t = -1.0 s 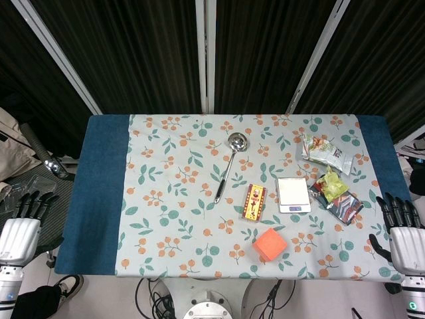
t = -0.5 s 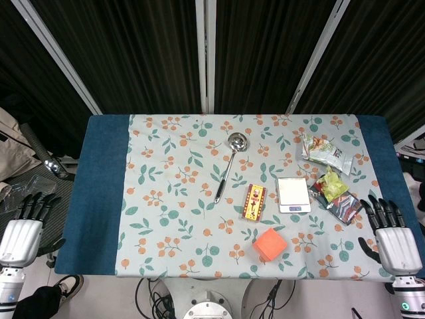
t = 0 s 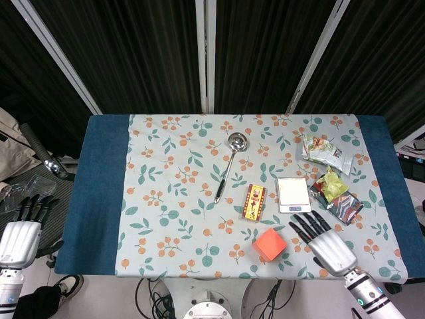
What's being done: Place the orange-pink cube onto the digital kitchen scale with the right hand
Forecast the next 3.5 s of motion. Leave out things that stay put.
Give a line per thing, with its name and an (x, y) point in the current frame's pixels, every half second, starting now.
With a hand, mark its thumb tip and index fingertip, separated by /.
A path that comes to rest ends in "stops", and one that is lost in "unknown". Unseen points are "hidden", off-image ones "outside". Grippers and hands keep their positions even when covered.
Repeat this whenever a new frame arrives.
orange-pink cube: (270, 245) (269, 245) (269, 245) (278, 225) (298, 197) (299, 189) (294, 189) (295, 188)
left robot hand: (63, 241)/(58, 199) (62, 242)/(57, 200) (60, 243)/(55, 201) (60, 243)/(55, 201) (60, 243)/(55, 201) (60, 243)/(55, 201) (56, 245)/(51, 202) (55, 245)/(48, 202)
right robot hand: (314, 259)/(290, 223) (282, 255)/(259, 230) (278, 255)/(259, 234) (288, 235)/(272, 213) (304, 208)/(296, 183) (303, 199)/(298, 173) (301, 199)/(293, 162) (312, 202)/(307, 162)

